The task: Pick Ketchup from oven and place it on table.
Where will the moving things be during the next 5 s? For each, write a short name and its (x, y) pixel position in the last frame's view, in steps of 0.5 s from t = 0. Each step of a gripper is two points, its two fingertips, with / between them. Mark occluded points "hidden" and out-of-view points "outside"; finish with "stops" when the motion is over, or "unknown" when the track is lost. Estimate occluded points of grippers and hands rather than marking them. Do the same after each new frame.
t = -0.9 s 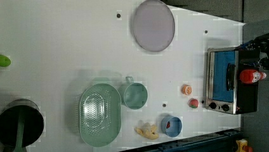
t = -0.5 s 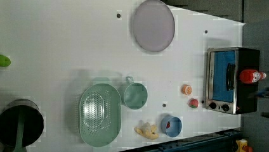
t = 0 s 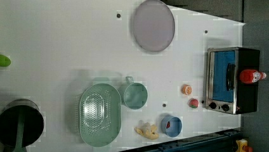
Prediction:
red ketchup bottle: (251, 76) (251, 76) (251, 76) (251, 76) (251, 74) hidden (261, 45) (225, 62) (197, 75) (187, 76) (181, 75)
robot gripper: outside (259, 75)/(264, 95) (262, 71)/(267, 90) (251, 67)/(252, 84) (251, 66)/(250, 81) outside outside (199, 64)/(206, 79) (193, 67)/(200, 81) (185, 69)/(193, 82) (193, 64)/(203, 80)

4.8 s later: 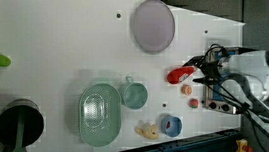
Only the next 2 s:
robot gripper: (183, 66)/(192, 80) (208, 62)/(218, 79) (233, 59)/(244, 78) (241, 57)/(252, 76) (244, 55)/(254, 75)

